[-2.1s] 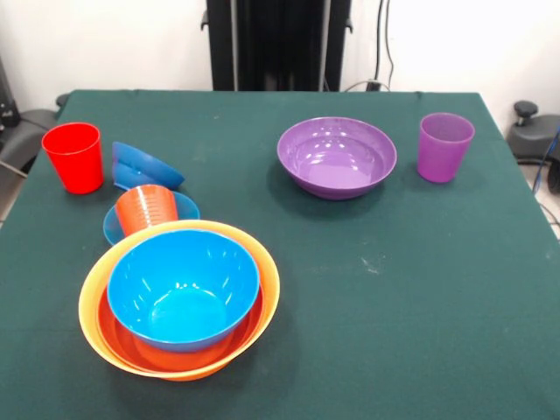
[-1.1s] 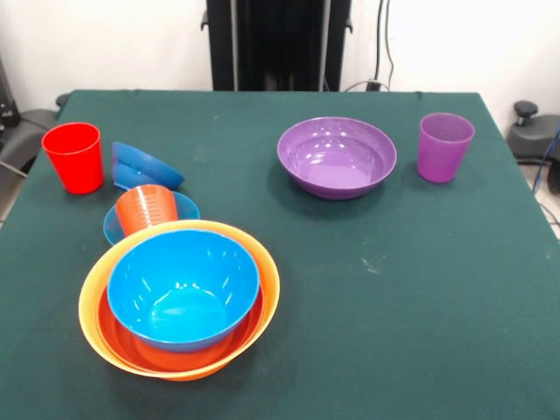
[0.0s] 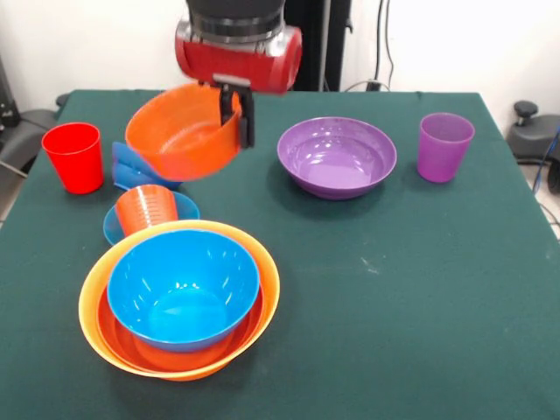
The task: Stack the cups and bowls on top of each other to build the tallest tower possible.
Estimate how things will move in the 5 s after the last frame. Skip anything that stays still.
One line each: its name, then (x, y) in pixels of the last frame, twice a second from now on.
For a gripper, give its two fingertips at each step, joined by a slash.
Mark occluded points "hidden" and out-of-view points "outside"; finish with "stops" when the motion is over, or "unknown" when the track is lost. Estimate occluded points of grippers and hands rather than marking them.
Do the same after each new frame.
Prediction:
small orange bowl: (184, 132) (157, 181) (136, 249) (143, 250) (131, 227) (135, 223) (144, 228) (152, 242) (157, 265) (176, 281) (199, 296)
large blue bowl: (183, 290) (183, 290) (183, 290) (183, 290) (183, 290) (183, 290) (183, 290) (183, 288) (183, 285) (186, 288) (196, 294)
gripper: (245, 148)/(245, 148) (213, 210)/(213, 210) (201, 271)/(201, 271) (205, 277)/(205, 277) (189, 254)/(189, 254) (189, 248)/(189, 248) (198, 254)/(198, 254) (207, 266)/(207, 266) (212, 292)/(212, 292) (230, 303)/(230, 303) (256, 310)/(222, 296)

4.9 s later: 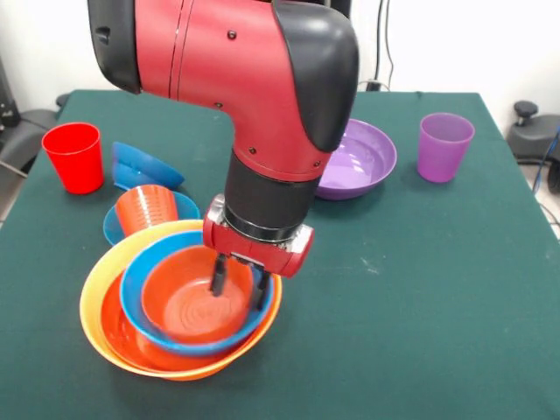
gripper: (253, 309)/(228, 299) (255, 278)/(220, 262) (251, 237)/(214, 218) (264, 217)/(225, 197) (330, 208)/(293, 191) (374, 207)/(339, 191) (366, 190)/(336, 172) (358, 192)/(330, 175) (367, 202)/(341, 185) (366, 190)/(342, 174) (348, 182)/(325, 166)

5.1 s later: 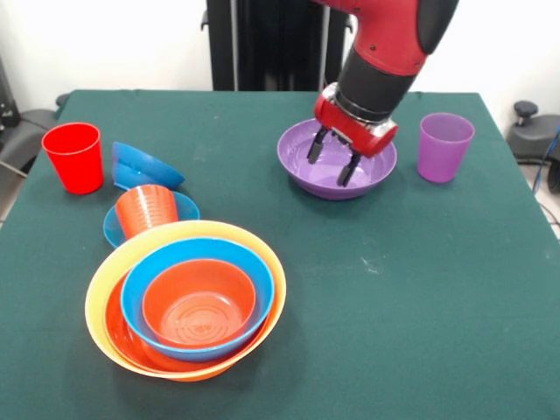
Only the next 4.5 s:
purple bowl: (337, 157) (336, 164) (335, 167) (336, 167) (336, 167) (336, 167) (336, 167) (332, 164) (323, 158) (303, 151)
gripper: (342, 184)/(320, 167) (326, 196)/(304, 179) (341, 200)/(319, 184) (347, 193)/(324, 177) (359, 178)/(337, 161) (376, 191)/(352, 174) (390, 200)/(365, 183) (361, 199)/(339, 181) (337, 208)/(316, 190) (325, 196)/(321, 191)

